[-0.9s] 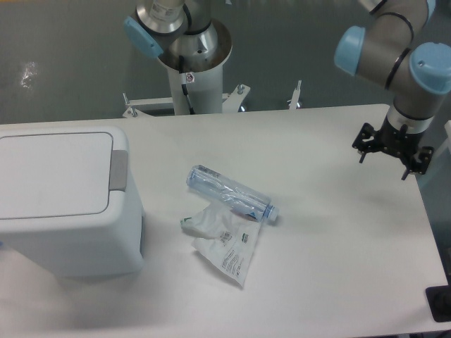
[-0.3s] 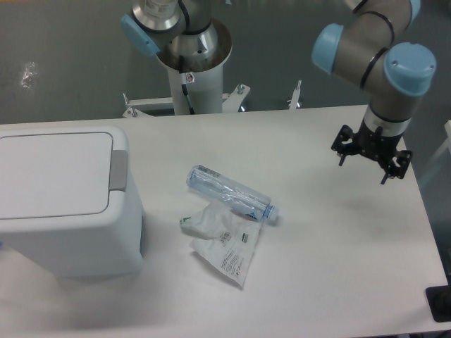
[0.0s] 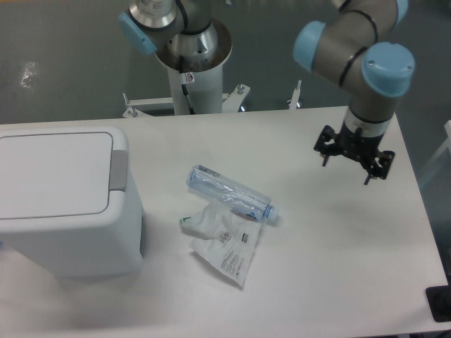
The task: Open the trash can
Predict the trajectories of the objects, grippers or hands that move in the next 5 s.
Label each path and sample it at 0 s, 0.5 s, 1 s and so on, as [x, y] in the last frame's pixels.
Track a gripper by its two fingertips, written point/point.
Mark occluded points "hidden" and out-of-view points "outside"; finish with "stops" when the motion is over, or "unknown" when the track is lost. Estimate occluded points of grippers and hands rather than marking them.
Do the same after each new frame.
white trash can lid: [54, 175] [54, 175] [54, 175] [54, 175] [54, 175] [54, 175] [54, 175] [46, 174] [29, 170] [11, 167] [6, 165]
gripper: [367, 181]/[328, 164] [328, 180]/[289, 164] [300, 181]/[257, 174] [284, 176]/[239, 170] [248, 188]/[201, 180] [210, 188]/[160, 178] [185, 180]/[134, 168] [175, 183]/[125, 170] [174, 187]/[125, 174] [174, 188]/[125, 176] [221, 182]/[169, 172]

